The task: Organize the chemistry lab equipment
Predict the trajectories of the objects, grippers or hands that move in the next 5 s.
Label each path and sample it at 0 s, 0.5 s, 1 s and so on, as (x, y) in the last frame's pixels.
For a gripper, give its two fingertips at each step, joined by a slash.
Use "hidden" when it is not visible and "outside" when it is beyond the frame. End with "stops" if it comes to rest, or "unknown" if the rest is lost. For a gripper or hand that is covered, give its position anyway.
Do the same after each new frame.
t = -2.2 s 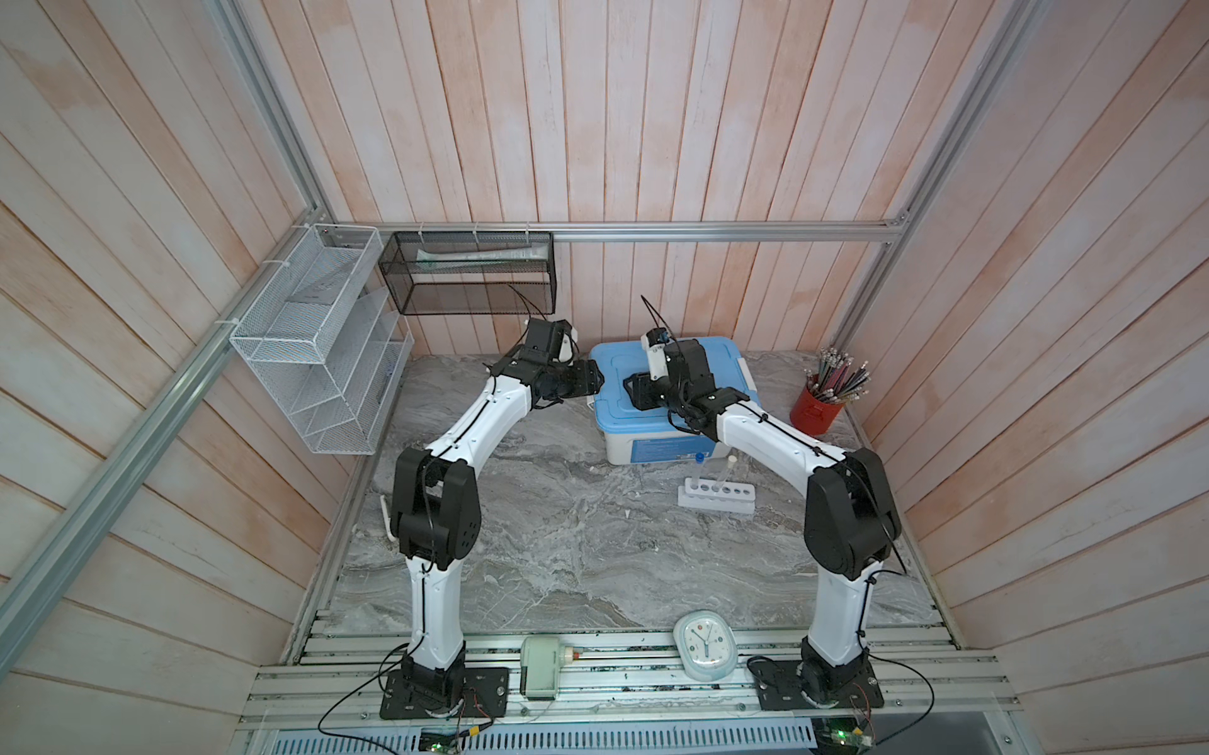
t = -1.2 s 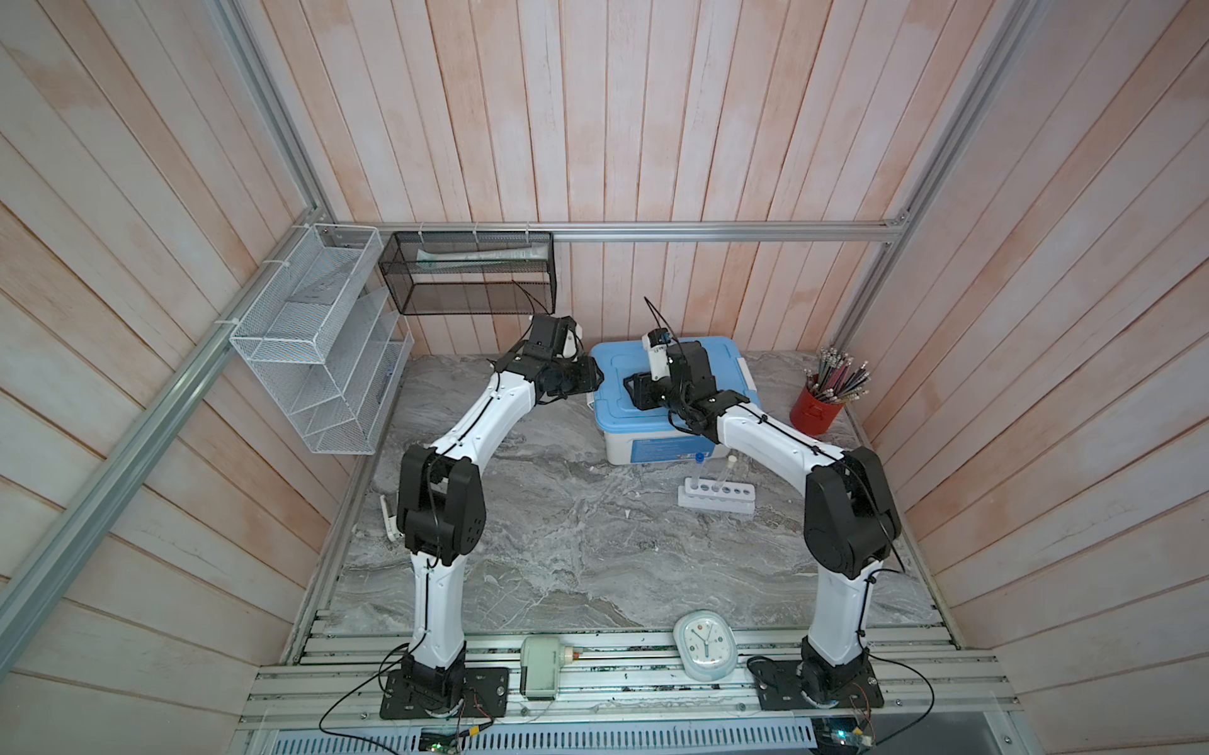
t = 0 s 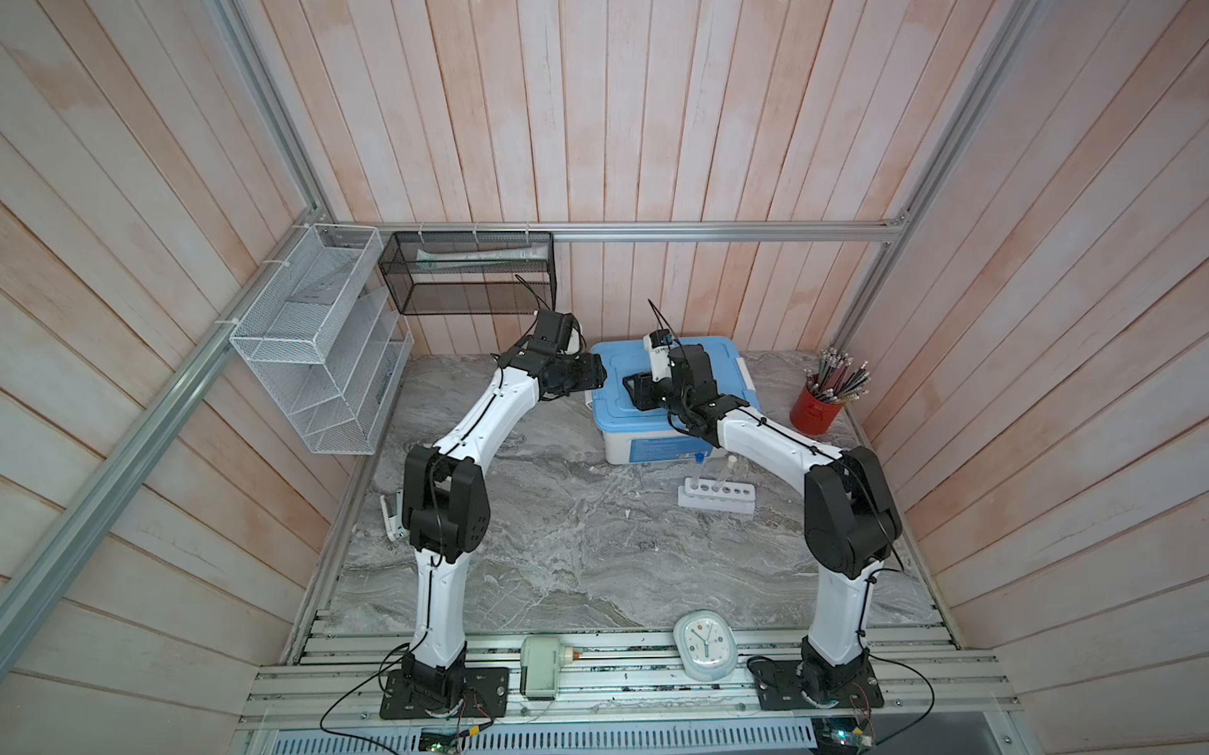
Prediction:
robot's left gripper: (579, 379)/(606, 375) (585, 383)/(604, 380) (587, 380)/(601, 378) (588, 380)/(601, 377) (590, 378)/(601, 377) (566, 368)/(601, 365) (441, 387)/(489, 377) (428, 444)/(477, 430) (442, 445)/(491, 438) (452, 441)/(501, 441) (436, 467)/(482, 462)
robot's right gripper: (623, 383)/(640, 381) (623, 384)/(640, 381) (623, 383)/(640, 381) (623, 383)/(640, 381) (623, 384)/(639, 381) (625, 384)/(640, 381) (653, 376)/(674, 373) (754, 403)/(807, 404) (792, 456)/(842, 471) (788, 464)/(835, 477) (790, 455)/(836, 467)

